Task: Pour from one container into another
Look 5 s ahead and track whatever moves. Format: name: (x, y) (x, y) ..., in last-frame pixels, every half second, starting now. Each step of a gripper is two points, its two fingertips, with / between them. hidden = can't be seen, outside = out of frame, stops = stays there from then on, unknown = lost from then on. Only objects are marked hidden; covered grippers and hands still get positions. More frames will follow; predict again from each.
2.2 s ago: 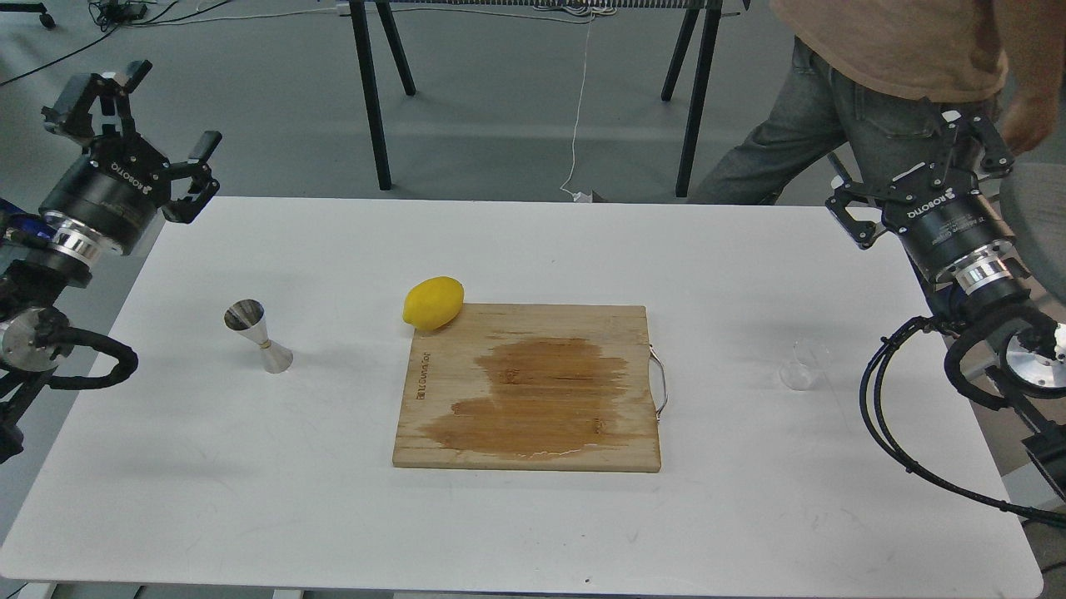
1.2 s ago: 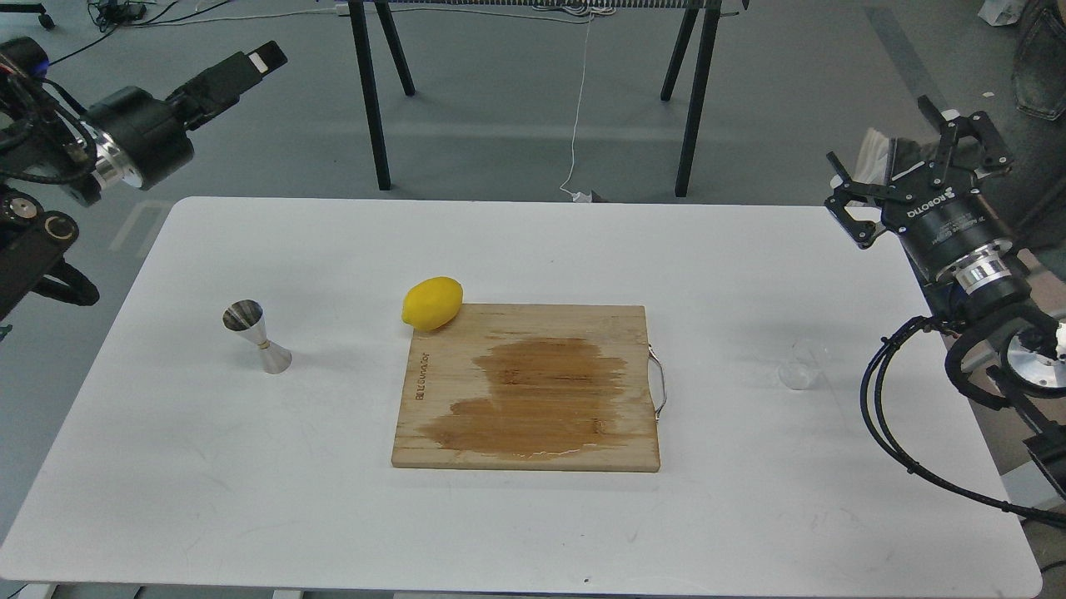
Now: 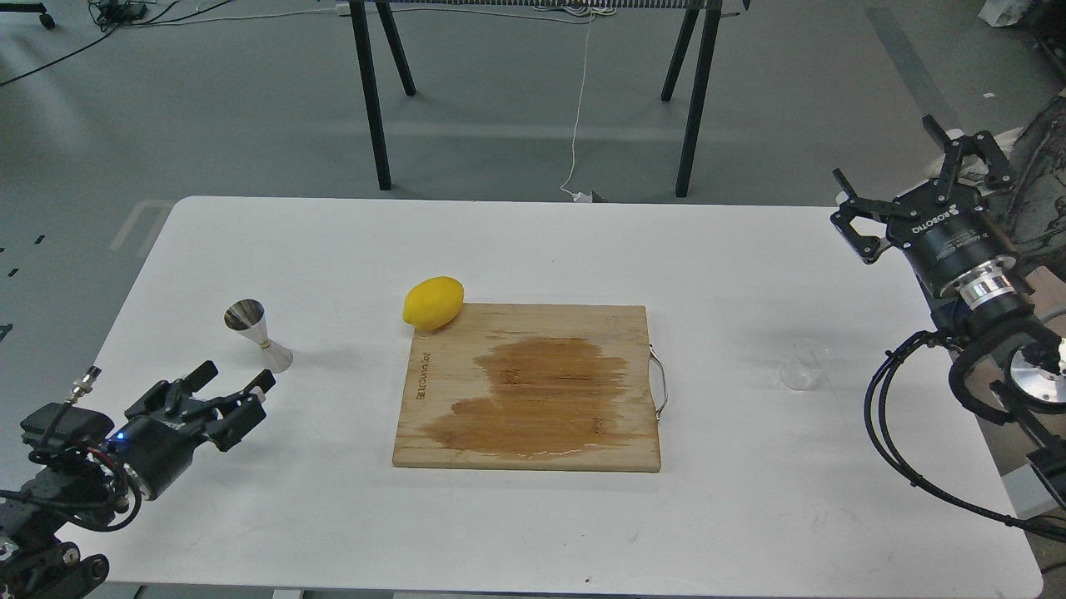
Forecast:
steel jigger: (258, 336) (258, 336) (258, 336) (254, 334) (287, 274) (428, 194) (559, 305) (555, 335) (551, 353) (550, 371) (555, 377)
robot's left gripper: (244, 392)/(187, 389) (264, 376)/(207, 373) (269, 362)/(212, 361) (259, 346)/(229, 347) (249, 312)/(248, 312) (453, 182)/(452, 182) (579, 313)/(578, 312) (556, 341)/(550, 336) (559, 344)/(546, 335) (560, 373)/(542, 360) (571, 381)/(533, 353)
robot's right gripper: (890, 121)/(810, 168) (894, 119)/(814, 166) (895, 120)/(815, 168) (896, 121)/(815, 169) (899, 122)/(818, 169) (913, 120)/(832, 168) (934, 130)/(852, 178) stops

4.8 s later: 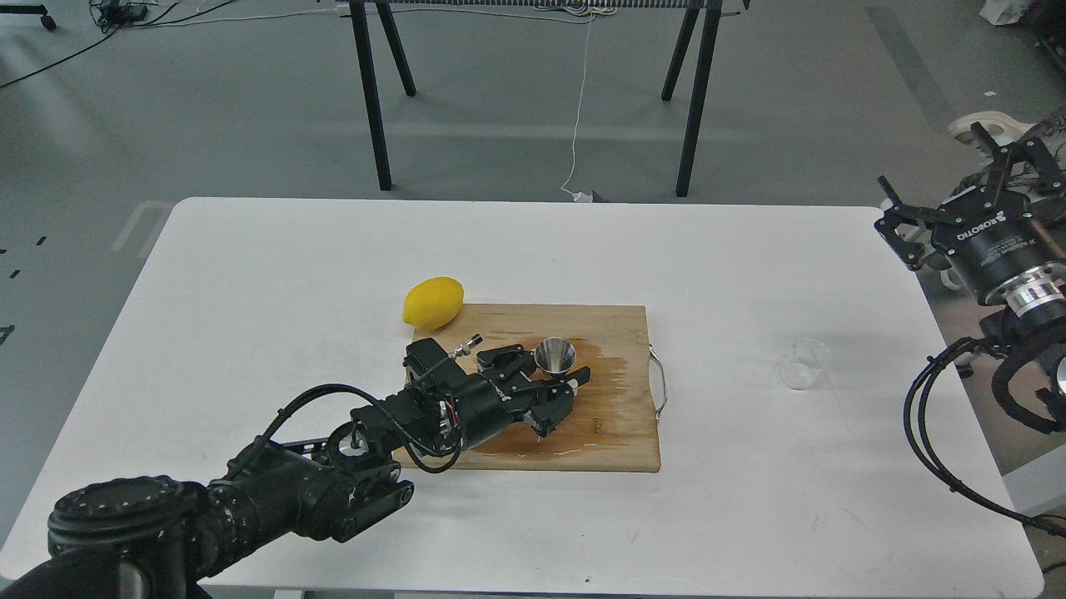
robot's left gripper: (569, 380)/(533, 353) (571, 383)/(531, 354) (559, 395)/(519, 367) (537, 399)/(499, 372) (303, 250)/(265, 257) (202, 141)/(217, 197) (190, 130)/(226, 192) (217, 158)/(251, 218) (218, 162)/(251, 221) (219, 171)/(252, 229) (213, 176)/(246, 235)
robot's right gripper: (938, 127)/(855, 175) (939, 131)/(856, 178) (935, 135)/(853, 181) (933, 136)/(851, 181) (927, 118)/(845, 167) (832, 83)/(764, 140) (913, 127)/(835, 141) (928, 285)/(854, 294) (851, 377)/(787, 382) (828, 366)/(766, 372) (809, 354)/(753, 360)

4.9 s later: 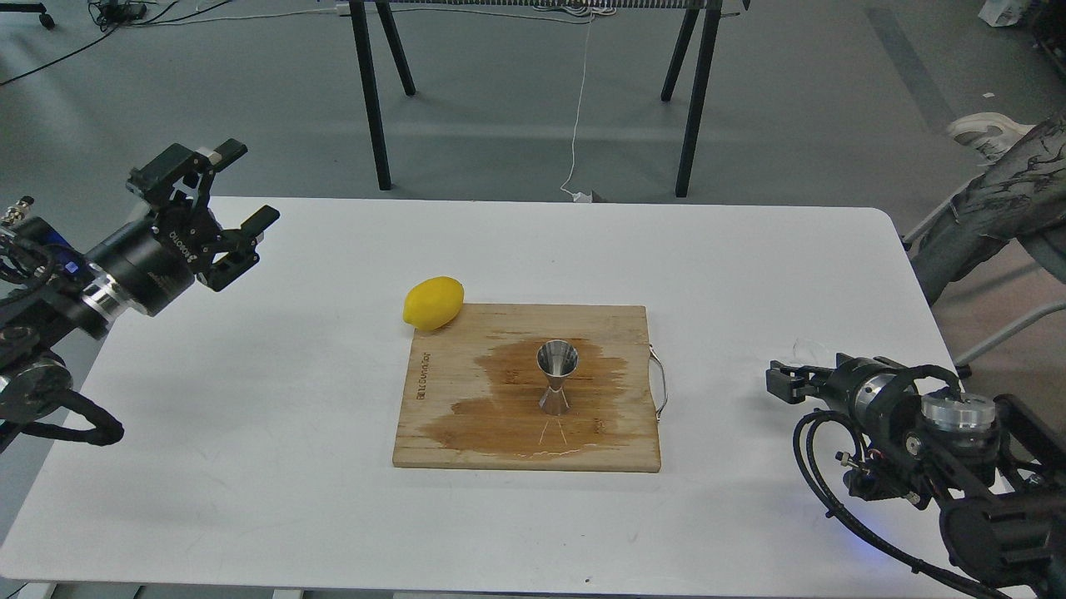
small clear glass beaker: (805, 364) (805, 364) (808, 364) (806, 361) (790, 315) (721, 219) (656, 252) (592, 287) (568, 309) (567, 302) (562, 301)
robot's left gripper: (214, 173)/(247, 232) (211, 184)/(243, 242) (207, 189)/(239, 247) (206, 189)/(238, 247) (205, 190)/(237, 248) (208, 201)/(239, 258) (208, 207)/(238, 265) stops
robot's right gripper: (808, 354)/(752, 361) (805, 355)/(757, 360) (800, 354)/(765, 358) (797, 350)/(765, 355) (780, 304)/(748, 312) (686, 204)/(660, 239) (576, 241)/(572, 281) (540, 283)/(551, 315) (542, 305)/(559, 330) (545, 302)/(563, 323) (532, 302)/(551, 320)

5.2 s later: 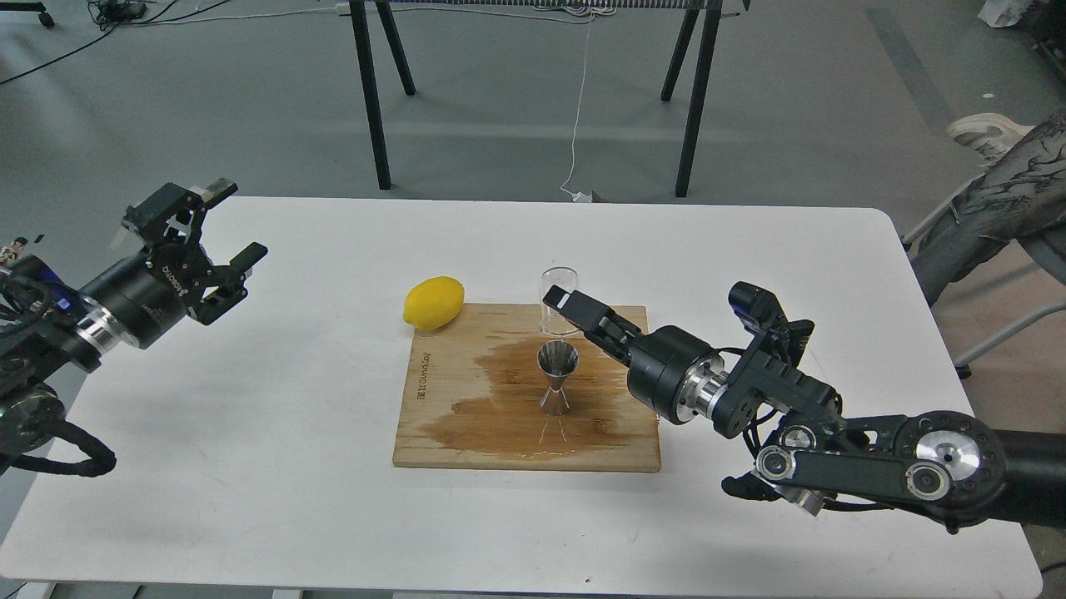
small clear glass beaker: (560, 301) (625, 292) (711, 276) (783, 281) (803, 359) (826, 374) stops
robot's right gripper: (531, 302)/(552, 319) (538, 307)/(559, 322) (610, 189)/(598, 226) (776, 299)/(741, 306) (804, 348)/(768, 349) (824, 365)/(782, 364) (836, 365)/(774, 364) (816, 360)/(791, 360) (820, 359)/(785, 359) (828, 360)/(778, 360) (838, 351)/(770, 352)

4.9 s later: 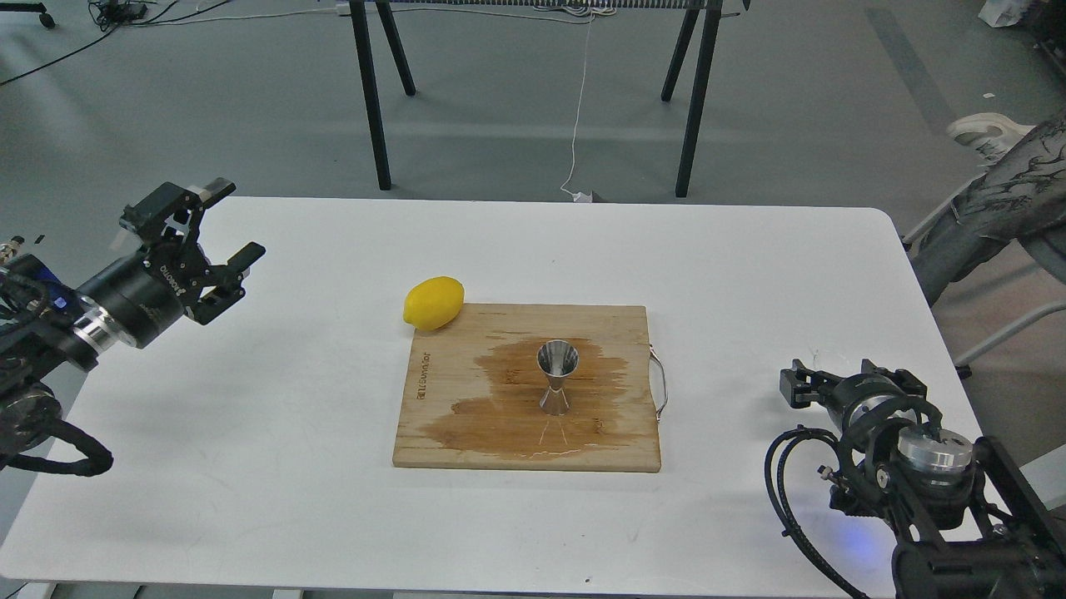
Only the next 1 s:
robot's left gripper: (203, 212)/(234, 269) (203, 210)/(235, 267) (184, 173)/(227, 232)
robot's right gripper: (838, 356)/(770, 356) (837, 234)/(763, 253) (872, 57)/(787, 116)

